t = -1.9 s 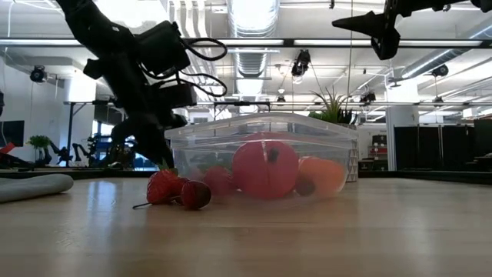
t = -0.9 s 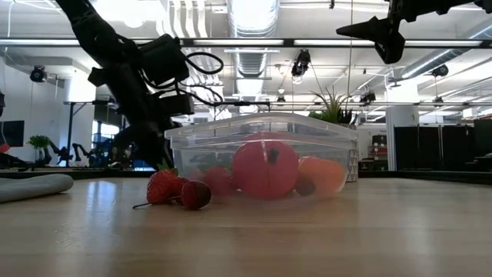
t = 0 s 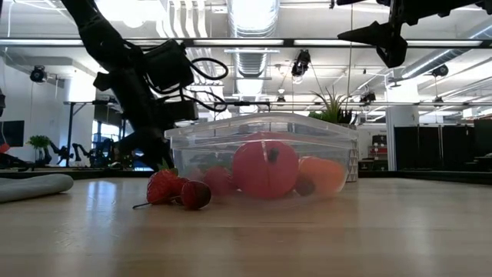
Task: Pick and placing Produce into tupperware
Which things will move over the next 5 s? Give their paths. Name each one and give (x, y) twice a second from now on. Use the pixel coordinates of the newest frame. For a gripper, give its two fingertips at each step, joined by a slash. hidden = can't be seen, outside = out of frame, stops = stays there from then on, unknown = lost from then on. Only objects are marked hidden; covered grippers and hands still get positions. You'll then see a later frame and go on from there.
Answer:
small red berry: hidden hidden (177, 107) (193, 85) (205, 122) (212, 148) (214, 168) (216, 189) stops
robot's left gripper: (183, 179)/(180, 182) (171, 171)/(168, 173) (174, 111)/(171, 109) (211, 88)/(209, 82) (214, 111)/(214, 104) (213, 117)/(216, 94) (227, 41)/(229, 3) (221, 17)/outside (185, 48)/(177, 18) (172, 33)/(157, 5) (169, 31)/(154, 2)
robot's right gripper: (337, 8)/(338, 38) (336, 9)/(338, 38) (339, 7)/(339, 38) outside/(344, 30) outside/(344, 29) outside/(344, 28) outside/(343, 27) outside/(408, 36) (472, 72)/(475, 107) outside outside

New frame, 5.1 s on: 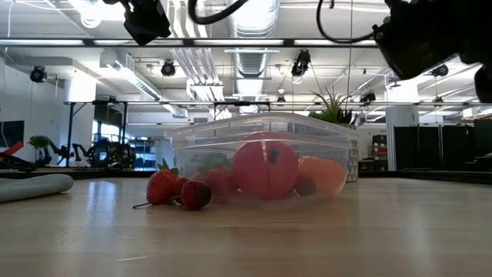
dark red cherry: hidden hidden hidden hidden hidden (481, 175) (362, 96) (306, 98) (305, 152) (305, 185) (305, 185)
robot's left gripper: (168, 33)/(154, 4) (164, 45)/(151, 17) (165, 44)/(152, 16) (167, 44)/(154, 15) (167, 43)/(154, 15) (167, 44)/(155, 15) (167, 44)/(155, 16) (169, 45)/(157, 19) (171, 49)/(162, 25) (186, 87)/(182, 71) (195, 130)/(182, 129)
robot's right gripper: outside outside outside outside outside (481, 176)/(481, 177) (360, 98)/(364, 102) (303, 97)/(310, 103) (272, 78)/(289, 95) (280, 34)/(292, 52) (318, 20)/(327, 33)

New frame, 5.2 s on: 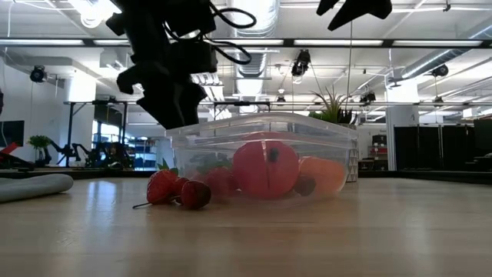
red strawberry: (197, 177) (197, 177) (197, 177) (197, 177) (200, 154) (207, 114) (213, 88) (206, 122) (200, 157) (198, 164) (198, 164)
robot's left gripper: (197, 139)/(186, 140) (200, 147)/(190, 148) (200, 166)/(190, 169) (198, 176)/(188, 179) (199, 174)/(193, 176) (213, 105)/(211, 100) (212, 95)/(207, 82) (210, 122)/(218, 100) (217, 75)/(227, 32) (175, 93)/(182, 58) (158, 87)/(167, 65)
robot's right gripper: (319, 18)/(329, 30) (318, 28)/(329, 38) (321, 32)/(332, 42) (323, 38)/(334, 47) (323, 39)/(335, 49) (324, 39)/(335, 49) (335, 35)/(342, 49) (349, 25)/(353, 41) (340, 61)/(339, 69) (298, 101)/(297, 102) (303, 112)/(299, 111)

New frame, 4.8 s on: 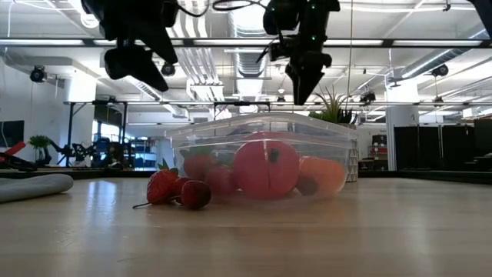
robot's left gripper: (167, 87)/(175, 62) (148, 95)/(157, 77) (145, 103)/(155, 86) (144, 105)/(154, 90) stops
robot's right gripper: (301, 105)/(297, 105) (300, 124)/(295, 123) (297, 146)/(291, 143) (299, 138)/(290, 134) (277, 136)/(273, 130) (283, 139)/(281, 134) (291, 142)/(284, 136) (290, 147)/(283, 143) (294, 153)/(285, 149) (298, 158)/(288, 155) (301, 163)/(290, 160)

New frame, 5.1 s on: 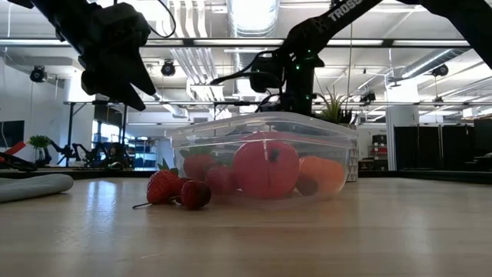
robot's left gripper: (144, 106)/(153, 91) (144, 107)/(153, 93) (145, 106)/(155, 92) (147, 104)/(157, 91) (149, 103)/(159, 89) (148, 103)/(159, 89) (148, 103)/(159, 89) (148, 103)/(158, 90) (148, 103)/(158, 90) (145, 109)/(157, 98) (138, 113)/(144, 111)
robot's right gripper: (300, 163)/(290, 160) (298, 163)/(290, 160) (280, 132)/(280, 127) (285, 135)/(285, 135) (282, 151)/(282, 151) (289, 164)/(289, 164) (299, 170)/(299, 170) (289, 160)/(289, 160) (273, 106)/(275, 107) (308, 97)/(324, 96) (308, 128)/(337, 130)

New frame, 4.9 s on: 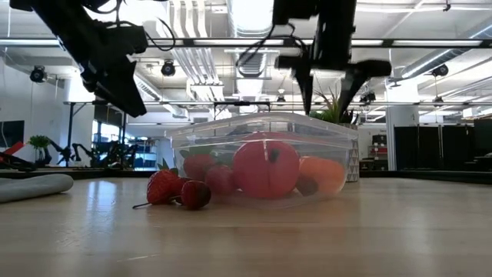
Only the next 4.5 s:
green lime: hidden hidden hidden hidden hidden hidden hidden (320, 162) (292, 91) (288, 91)
robot's right gripper: (310, 115)/(338, 116) (305, 153)/(334, 152) (300, 153)/(327, 153) (305, 168)/(341, 167) (311, 174)/(345, 170) (309, 178)/(342, 174) (313, 178)/(339, 175) (311, 176)/(338, 174) (280, 119)/(308, 125) (271, 71)/(306, 89)

